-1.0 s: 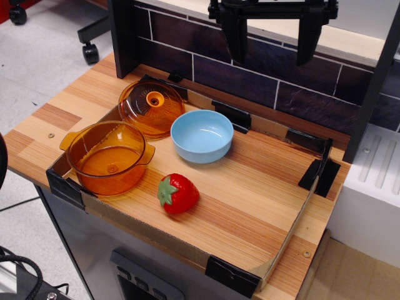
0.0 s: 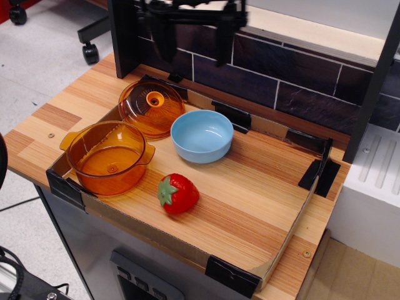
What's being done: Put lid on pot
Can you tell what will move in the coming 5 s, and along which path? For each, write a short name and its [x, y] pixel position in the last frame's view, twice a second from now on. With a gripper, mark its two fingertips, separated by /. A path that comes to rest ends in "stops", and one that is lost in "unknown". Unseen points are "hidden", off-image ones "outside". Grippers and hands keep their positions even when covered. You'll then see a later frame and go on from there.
orange transparent lid: [152, 109] [152, 109] [152, 109] [152, 109] [152, 109] [152, 109] [154, 110] [148, 95] [143, 75] [129, 96] [111, 122]
black robot gripper: [168, 61]/[222, 65] [146, 58]/[198, 65] [147, 84]/[194, 93] [138, 93]/[184, 102] [130, 99]/[174, 111] [132, 107]/[172, 116] [144, 109]/[168, 114] [139, 94]/[163, 98] [131, 73]/[155, 76] [114, 91]/[139, 96] [94, 116]/[118, 122]

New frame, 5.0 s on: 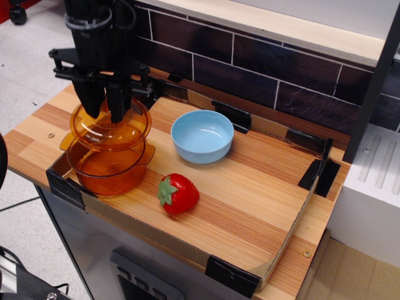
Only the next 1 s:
orange transparent lid: [111, 122] [99, 141] [96, 147]
black robot gripper: [94, 116]/[118, 122] [81, 134]/[103, 140] [78, 141]/[99, 148]

